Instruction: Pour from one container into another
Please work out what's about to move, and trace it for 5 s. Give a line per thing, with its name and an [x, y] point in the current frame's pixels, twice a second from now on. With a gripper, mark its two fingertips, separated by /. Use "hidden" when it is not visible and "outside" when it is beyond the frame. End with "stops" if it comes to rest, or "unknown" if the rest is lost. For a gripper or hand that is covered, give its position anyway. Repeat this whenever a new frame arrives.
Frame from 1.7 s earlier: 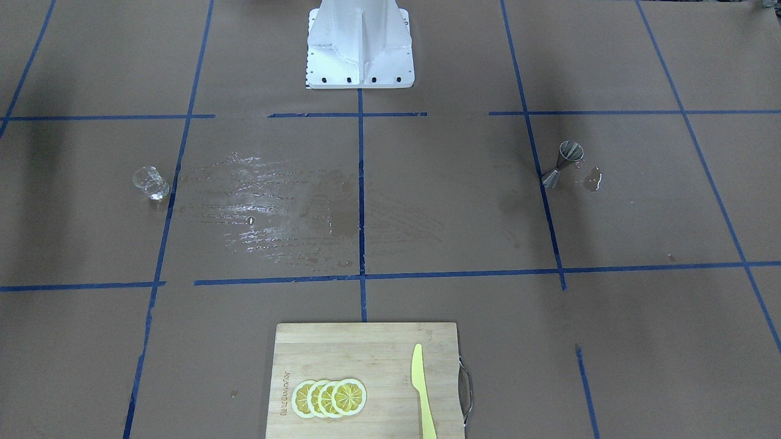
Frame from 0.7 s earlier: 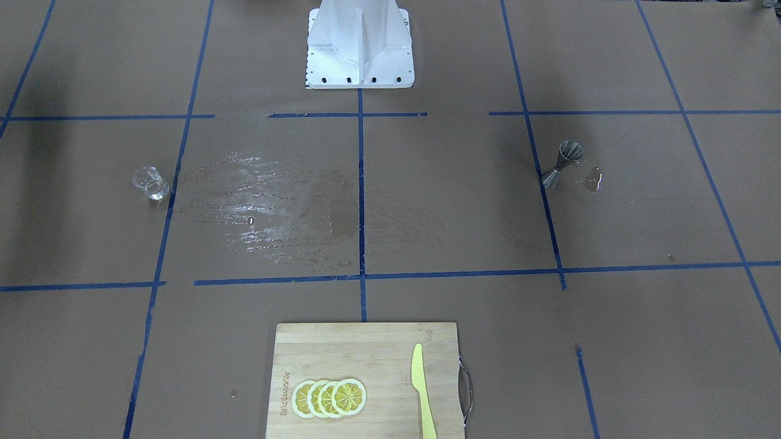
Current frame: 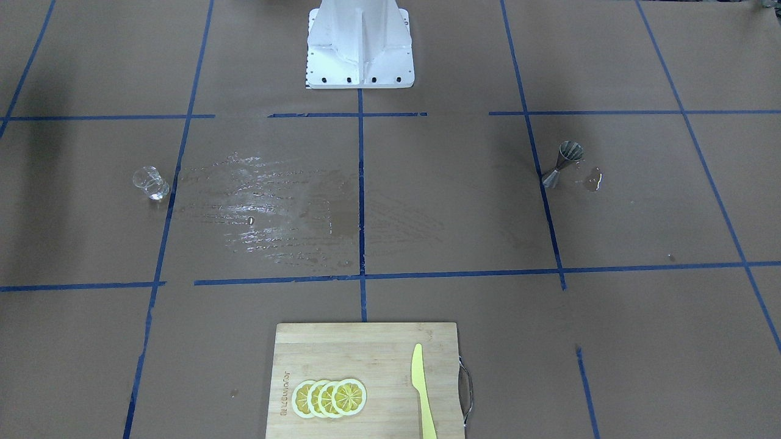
robot's left gripper: outside outside/[754, 121] [688, 166]/[642, 149] [637, 152]/[600, 140] [623, 141]/[580, 133] [599, 150]/[557, 144] [582, 161]/[542, 157] [584, 168]/[545, 165] [571, 173]/[535, 171] [571, 177]/[546, 175] [568, 176]/[552, 175]

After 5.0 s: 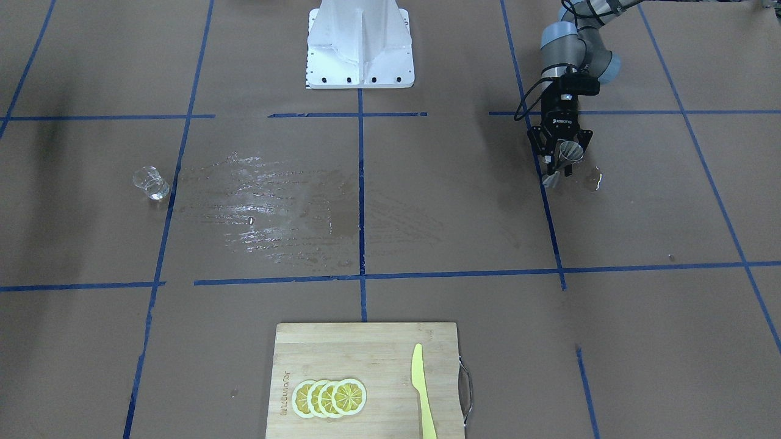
steel jigger: [563, 163] [564, 158] [566, 152] [566, 148] [562, 148] [555, 147] [545, 145] [500, 147] [469, 155] [449, 160] [446, 160]
robot's left gripper: [568, 176]/[552, 175] [570, 175]/[561, 175] [574, 163]/[564, 162] [566, 162]/[557, 160] [561, 162]/[552, 161] [559, 162]/[550, 160] [547, 161]/[538, 159] [502, 163]/[492, 161] [461, 172]/[451, 169] [450, 179]/[440, 176] [447, 179]/[437, 176]
robot's right gripper: outside outside outside [94, 185]/[45, 205] [158, 155]/[111, 172] [172, 140]/[125, 152] [174, 138]/[128, 146] [174, 144]/[131, 152] [186, 151]/[144, 159] [186, 166]/[144, 172] [177, 183]/[136, 187]

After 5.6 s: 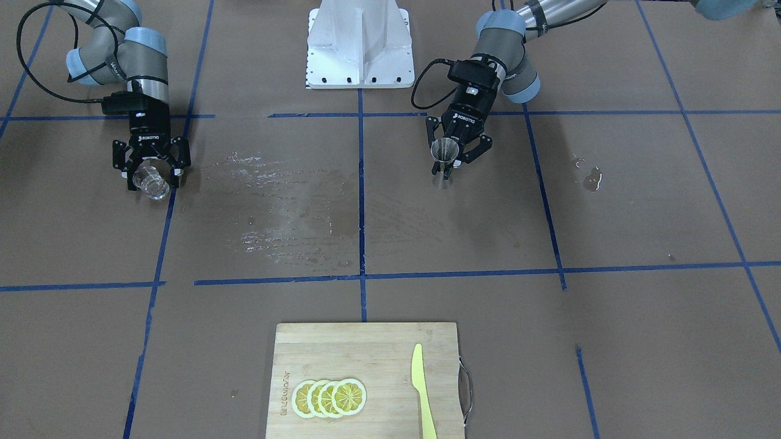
steel jigger: [443, 161] [441, 160] [439, 159] [429, 156] [388, 144] [366, 143] [359, 150] [353, 156] stops
small clear glass cup: [151, 184] [154, 182] [157, 180] [166, 175] [197, 161] [232, 149] [268, 140] [303, 130] [310, 128] [318, 125] [321, 123]
robot's left gripper: [445, 179]/[435, 175] [444, 178]/[434, 175] [443, 177]/[433, 174] [436, 175]/[427, 171] [386, 159]/[378, 153] [361, 165]/[354, 159] [355, 176]/[348, 170] [353, 173]/[345, 168] [349, 172]/[342, 166] stops
robot's right gripper: [176, 195]/[136, 198] [178, 200]/[143, 202] [172, 203]/[148, 205] [181, 197]/[156, 200] [215, 186]/[189, 191] [247, 160]/[219, 169] [297, 155]/[266, 161] [319, 152]/[289, 155] [330, 148]/[303, 149] [326, 147]/[303, 147] [323, 145]/[303, 146]

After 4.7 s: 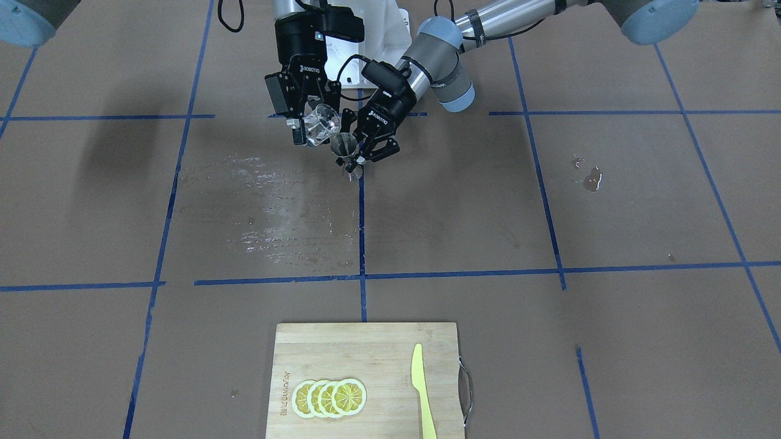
steel jigger: [348, 155] [346, 154] [344, 154] [343, 154] [342, 154] [342, 154] [342, 153] [341, 152] [349, 151] [386, 148] [423, 146]
small clear glass cup: [321, 124] [321, 122] [322, 119] [322, 118] [321, 118] [320, 118] [318, 118] [317, 118] [310, 119] [281, 126] [253, 133]
robot's left gripper: [346, 172]/[339, 167] [345, 171]/[337, 166] [343, 171]/[336, 165] [343, 171]/[335, 165] [341, 170]/[334, 165] [341, 170]/[334, 165] [341, 170]/[334, 165] [341, 169]/[333, 164] [340, 168]/[333, 162] [346, 167]/[338, 161] [400, 166]/[391, 160]
robot's right gripper: [326, 146]/[303, 147] [318, 143]/[299, 142] [319, 139]/[302, 138] [321, 138]/[305, 136] [317, 137]/[304, 135] [313, 137]/[302, 135] [310, 137]/[301, 135] [311, 137]/[302, 135] [315, 137]/[300, 135] [315, 139]/[287, 139] [274, 152]/[243, 156]

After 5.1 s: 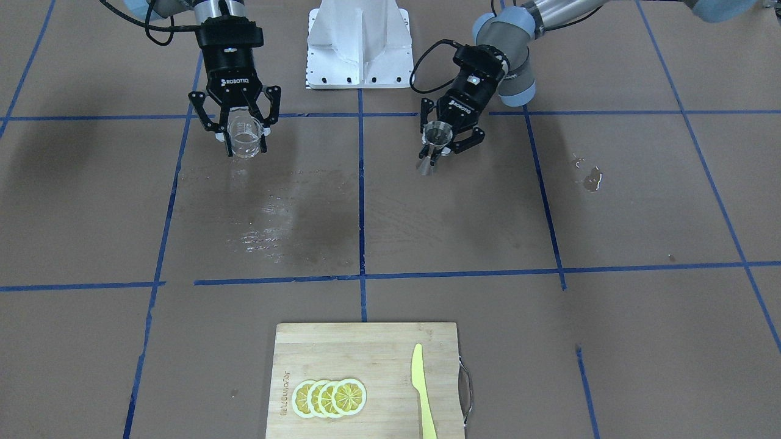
steel jigger: [433, 145] [490, 144] [546, 144] [602, 143] [605, 144] [604, 145] [601, 146] stops
small clear glass cup: [245, 135] [238, 139] [231, 143] stops
robot's left gripper: [428, 164]/[419, 159] [544, 160]/[535, 155] [611, 159]/[601, 156] [605, 158]/[595, 156] [602, 158]/[593, 156] [601, 160]/[592, 157] [598, 160]/[589, 157] [597, 160]/[588, 158] [595, 160]/[584, 157] [597, 161]/[580, 156] [605, 160]/[573, 150]
robot's right gripper: [263, 156]/[233, 160] [243, 168]/[212, 171] stops

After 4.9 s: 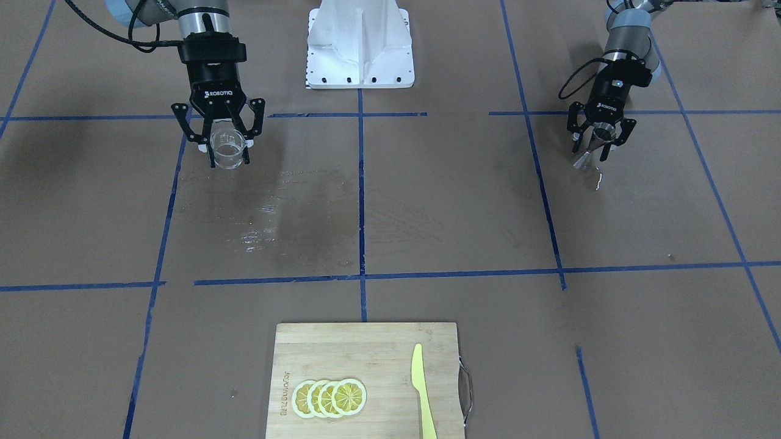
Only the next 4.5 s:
small clear glass cup: [227, 148] [227, 148] [227, 148] [227, 148] [224, 151] [196, 164] [168, 176] [155, 187] [151, 198] [148, 207]
robot's left gripper: [599, 161]/[578, 154] [611, 157]/[574, 144] [619, 138]/[584, 119] [657, 123]/[623, 104] [708, 155]/[666, 142] [760, 223]/[707, 211] outside outside outside outside
robot's right gripper: [245, 169]/[214, 172] [245, 168]/[214, 172] [245, 168]/[214, 172] [244, 169]/[213, 173] [245, 173]/[214, 176] [251, 186]/[222, 190] [204, 200]/[176, 204] [154, 209]/[127, 212] [141, 219]/[117, 223] [164, 207]/[135, 212]

